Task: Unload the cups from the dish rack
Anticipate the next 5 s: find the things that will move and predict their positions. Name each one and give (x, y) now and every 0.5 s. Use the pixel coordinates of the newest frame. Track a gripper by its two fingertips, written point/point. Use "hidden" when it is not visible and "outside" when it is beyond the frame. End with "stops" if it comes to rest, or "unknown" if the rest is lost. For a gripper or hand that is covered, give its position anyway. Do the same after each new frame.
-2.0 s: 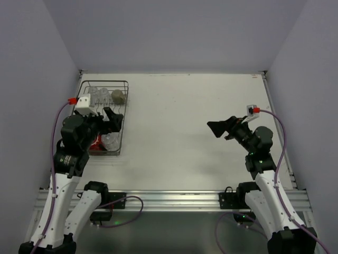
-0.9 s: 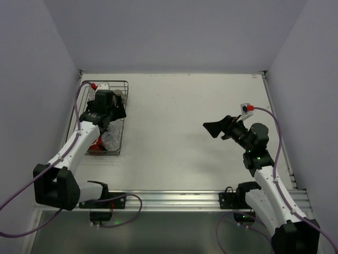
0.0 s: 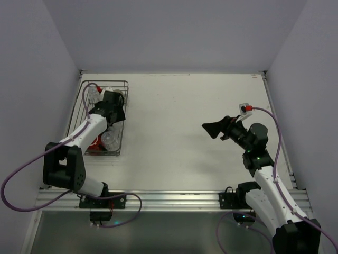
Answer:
large clear tumbler: (112, 122) (112, 104) (144, 114) (155, 116) (173, 115) (210, 108) (215, 117) stops
large clear tumbler: (110, 141) (110, 141) (110, 141) (110, 141) (110, 141) (110, 141) (110, 141) (110, 141) (110, 140) (110, 137) (109, 134)
robot's left gripper: (107, 120)/(120, 117) (100, 103)/(114, 98) (134, 111)/(141, 109) (147, 115)/(151, 116) (133, 108)/(145, 108) (103, 130)/(123, 127) (100, 138)/(120, 135) (99, 136)/(118, 132) (102, 137)/(119, 132) (104, 136)/(117, 132) (102, 128)/(115, 124)
robot's right gripper: (203, 124)/(212, 123) (192, 128)/(200, 127) (168, 125)/(171, 122) (160, 121)/(162, 120) (171, 117)/(171, 117) (203, 109)/(203, 109) (208, 116)/(208, 115) (208, 114)/(209, 113) (208, 111)/(210, 111) (204, 106)/(218, 106) (191, 106)/(204, 104)

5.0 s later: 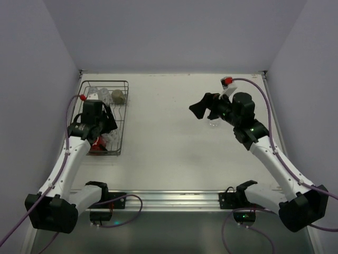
large clear tumbler: (109, 134) (129, 108) (148, 114) (160, 117) (191, 111) (217, 108) stops
robot's left gripper: (102, 128)/(115, 124) (114, 104)/(124, 102) (136, 108)/(140, 109) (146, 115)/(151, 115) (118, 115)/(134, 115) (111, 124)/(130, 125) (113, 124)/(131, 125) (112, 125)/(130, 125) (94, 125)/(114, 119) (88, 124)/(106, 116) (87, 127)/(104, 119)
robot's right gripper: (190, 106)/(204, 105) (165, 122)/(170, 117) (160, 123)/(162, 119) (159, 119)/(159, 118) (192, 105)/(193, 105) (214, 103)/(215, 103) (213, 107)/(214, 107) (208, 109)/(215, 108) (199, 105)/(216, 103) (189, 123)/(203, 118) (184, 125)/(197, 119)

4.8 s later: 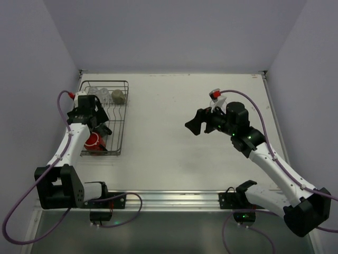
dark grey mug: (98, 128) (98, 128) (98, 126) (97, 116) (103, 107) (124, 105) (146, 108) (162, 117) (174, 123) (176, 126) (179, 131)
robot's left gripper: (85, 127)/(102, 119) (88, 126)/(105, 119) (90, 127)/(105, 121) (86, 118)/(103, 111) (88, 111)/(105, 104) (113, 109)/(125, 106) (141, 109)/(147, 110) (157, 116)/(160, 120) (172, 125)/(175, 128) (172, 126)/(175, 131) (167, 125)/(173, 132)
robot's right gripper: (186, 124)/(199, 118) (181, 128)/(194, 121) (181, 128)/(193, 121) (179, 127)/(191, 121) (177, 126)/(188, 121) (176, 123)/(183, 121) (179, 124)/(185, 120) (177, 125)/(179, 121) (177, 125)/(177, 121) (179, 126)/(179, 126) (181, 129)/(181, 129)

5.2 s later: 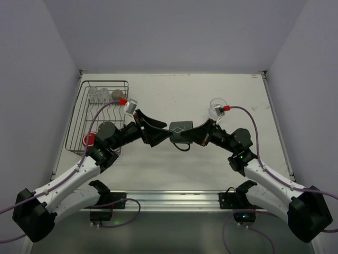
dark grey mug: (181, 133) (191, 133) (203, 138) stops
red mug: (94, 142) hidden hidden hidden hidden (94, 142) (94, 142) (95, 142) (106, 122) (146, 116) (155, 120)
robot's left gripper: (167, 124)/(172, 132) (144, 112)/(159, 116) (115, 123)/(135, 121) (108, 125)/(129, 122) (99, 127)/(119, 121) (83, 142)/(101, 131) (84, 144)/(101, 134) (86, 144)/(101, 135) (89, 120)/(104, 111) (138, 115)/(144, 114) (148, 117)/(152, 118)
robot's right gripper: (181, 132)/(181, 132) (187, 133)/(187, 133) (197, 137)/(198, 137) (196, 137)/(196, 137) (190, 138)/(199, 136) (186, 135)/(201, 131) (183, 136)/(198, 131) (182, 137)/(197, 131) (181, 134)/(191, 128) (168, 133)/(170, 130) (166, 131)/(167, 127)

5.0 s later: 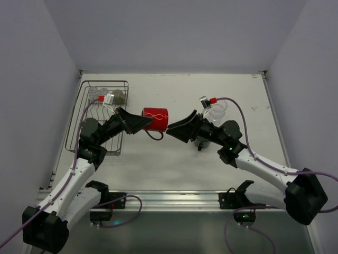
red mug: (155, 120) (164, 123) (169, 131) (176, 138) (181, 137) stops
robot's left gripper: (149, 118)/(153, 119) (158, 120)/(161, 122) (154, 118)/(161, 120) (135, 115)/(150, 115) (109, 119)/(129, 115) (105, 121)/(125, 117) (106, 117)/(126, 113) (108, 111)/(128, 107) (92, 102)/(110, 94) (90, 97)/(106, 89) (91, 92)/(104, 86)
robot's right gripper: (167, 131)/(168, 127) (163, 127)/(163, 127) (168, 135)/(168, 134) (172, 140)/(172, 140) (173, 139)/(174, 139) (174, 144)/(174, 144) (170, 145)/(175, 141) (163, 137)/(178, 127) (173, 143)/(187, 133) (173, 145)/(186, 135) (171, 146)/(185, 136)

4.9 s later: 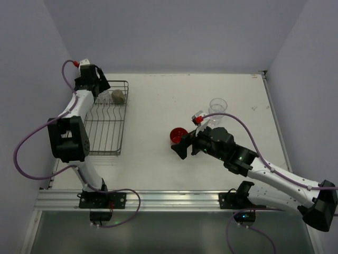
small clear glass: hidden (93, 94) (93, 94) (93, 87) (105, 86) (130, 102) (137, 111) (144, 119) (151, 127) (162, 141) (166, 150)
robot's left gripper: (91, 91)/(105, 85) (88, 93)/(100, 87) (89, 90)/(98, 87) (89, 87)/(97, 84) (89, 74)/(96, 68) (121, 99)/(124, 96) (130, 107)/(132, 107) (134, 112)/(134, 112) (132, 112)/(137, 111) (119, 107)/(132, 103) (103, 99)/(119, 92)
robot's right gripper: (171, 146)/(185, 136) (169, 147)/(182, 137) (168, 149)/(181, 139) (167, 148)/(180, 139) (162, 143)/(175, 135) (155, 132)/(164, 125) (144, 124)/(149, 116) (140, 124)/(141, 121) (146, 132)/(146, 132) (161, 146)/(161, 146) (166, 155)/(167, 155)

